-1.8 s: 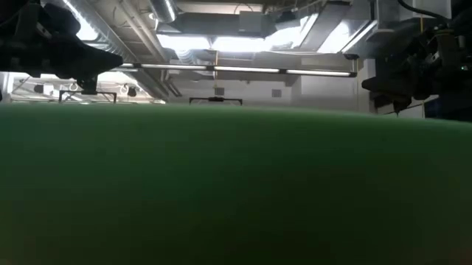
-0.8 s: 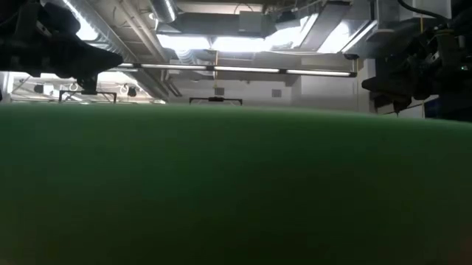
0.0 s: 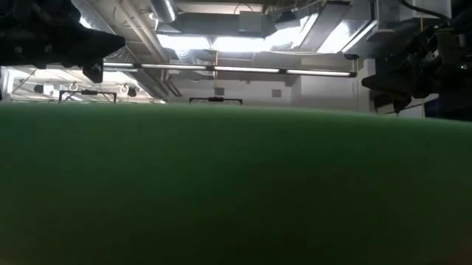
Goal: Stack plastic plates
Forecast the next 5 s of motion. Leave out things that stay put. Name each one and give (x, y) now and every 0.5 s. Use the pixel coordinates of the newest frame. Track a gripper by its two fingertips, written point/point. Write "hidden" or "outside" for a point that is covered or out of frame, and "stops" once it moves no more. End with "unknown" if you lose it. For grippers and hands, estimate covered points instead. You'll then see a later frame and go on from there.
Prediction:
large opaque green plate: (225, 188) (225, 188) (225, 188) (225, 188) (225, 188) (225, 187) (219, 186) (209, 186) (207, 187) (226, 170) (251, 148)
robot's left gripper: (125, 40)/(125, 40) (152, 31)/(152, 31) (180, 16)/(180, 16) (200, 24)/(199, 16) (219, 44)/(218, 23) (172, 126)/(173, 112) (162, 173)/(164, 167) (168, 169)/(167, 168) (168, 164)/(168, 164) (233, 93)/(233, 92) (254, 82)/(255, 82)
robot's right gripper: (362, 80)/(362, 80) (363, 60)/(363, 61) (376, 16)/(376, 16) (379, 5)/(379, 5) (372, 17)/(372, 17) (368, 25)/(368, 25) stops

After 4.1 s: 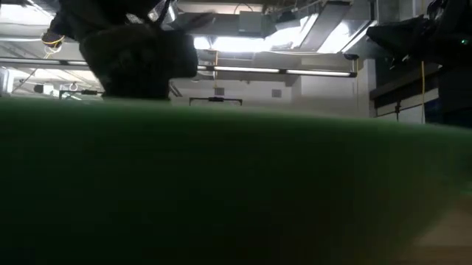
large opaque green plate: (206, 187) (231, 165) (256, 143) (281, 121) (273, 134) (267, 144) (257, 149) (272, 158) stops
robot's left gripper: (177, 155)/(177, 154) (242, 85)/(242, 84) (255, 81)/(255, 81) (245, 93)/(246, 93) (234, 114)/(234, 114) (234, 117)/(235, 117) (234, 114)/(238, 113) (256, 72)/(258, 70) (258, 55)/(259, 53) (228, 10)/(228, 6) (229, 10)/(229, 6)
robot's right gripper: (367, 29)/(367, 29) (367, 27)/(367, 28) (367, 27)/(367, 28) (366, 29)/(366, 29) (366, 30)/(365, 31) (365, 31)/(365, 31) (365, 32)/(365, 32) (355, 39)/(355, 39) (333, 53)/(332, 53) (324, 38)/(324, 38) (366, 24)/(365, 25)

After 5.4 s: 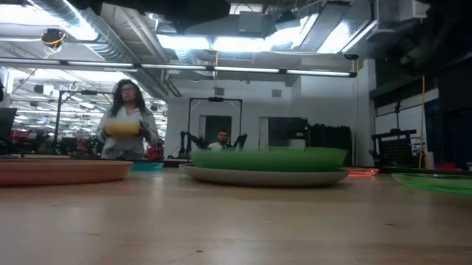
dark teal plate: hidden hidden (470, 180) (468, 176) (466, 172) hidden hidden (462, 163) (426, 127) (364, 117) (301, 106)
robot's right gripper: (425, 62)/(423, 63) outside/(459, 126) outside/(469, 178) outside outside outside outside (469, 155)/(468, 155) (372, 105)/(371, 105) (315, 104)/(315, 104) (282, 92)/(282, 92)

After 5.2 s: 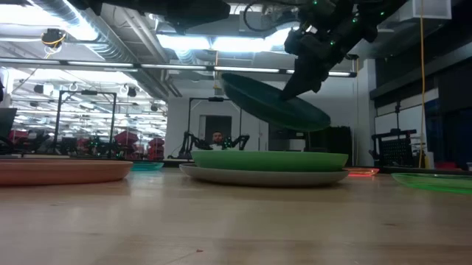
dark teal plate: (276, 102) (271, 129) (269, 137) (267, 145) (267, 147) hidden hidden hidden hidden hidden hidden
opaque salmon-orange plate: (53, 172) (53, 172) (53, 172) (53, 172) (53, 172) (53, 172) (53, 172) (53, 172) (55, 171) (71, 171) (98, 168)
robot's left gripper: (228, 13)/(229, 9) (228, 13)/(229, 9) (228, 13)/(229, 9) (229, 10)/(230, 4) (223, 32)/(225, 27) (180, 86)/(180, 77) (139, 78)/(138, 65) (104, 128)/(101, 124) (92, 165)/(90, 164) (93, 180)/(90, 181) (90, 178)/(90, 178)
robot's right gripper: (280, 93)/(280, 93) (275, 115)/(275, 115) (272, 137)/(272, 137) (272, 138)/(272, 138) (278, 126)/(279, 127) (327, 70)/(318, 78) (369, 61)/(353, 68) (367, 62)/(352, 70) (367, 66)/(352, 72) (367, 80)/(352, 84) (368, 81)/(352, 84)

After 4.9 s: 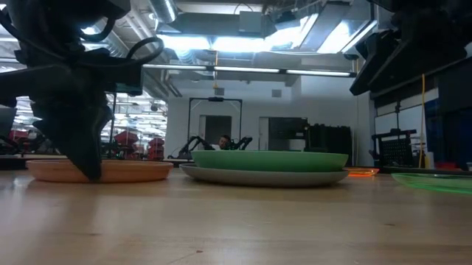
opaque salmon-orange plate: (100, 171) (94, 159) (161, 102) (240, 68) (254, 117) hidden hidden hidden hidden hidden hidden
robot's left gripper: (93, 179)/(92, 179) (95, 159)/(95, 159) (162, 92)/(161, 92) (239, 58)/(239, 58) (256, 111)/(257, 111) (263, 138)/(263, 138) (260, 134)/(262, 135) (258, 110)/(260, 109) (257, 111)/(259, 110) stops
robot's right gripper: (368, 80)/(352, 84) (370, 82)/(353, 86) (373, 87)/(356, 89) (368, 61)/(352, 64) (384, 53)/(368, 57) (391, 70)/(377, 73) (396, 73)/(383, 78) (410, 101)/(396, 103) (439, 149)/(426, 146) (424, 180)/(419, 171) (421, 184)/(418, 178)

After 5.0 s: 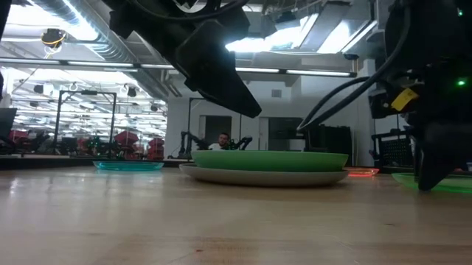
transparent green plate: (445, 183) (414, 180) (403, 173) (386, 152) (359, 131) (317, 111) (286, 108) (267, 129) (266, 137) hidden hidden
robot's left gripper: (255, 113)/(258, 111) (255, 114)/(257, 111) (254, 115)/(256, 113) (252, 110)/(253, 108) (246, 97)/(246, 94) (244, 82)/(243, 77) (235, 53)/(233, 47) (232, 48)/(230, 42) stops
robot's right gripper: (421, 184)/(418, 178) (424, 180)/(424, 180) (424, 169)/(424, 169) (409, 149)/(409, 149) (381, 123)/(381, 123) (347, 107)/(347, 107) (309, 93)/(309, 93) (283, 119)/(283, 119) (286, 130)/(286, 130) (286, 142)/(285, 140) (302, 112)/(294, 107)

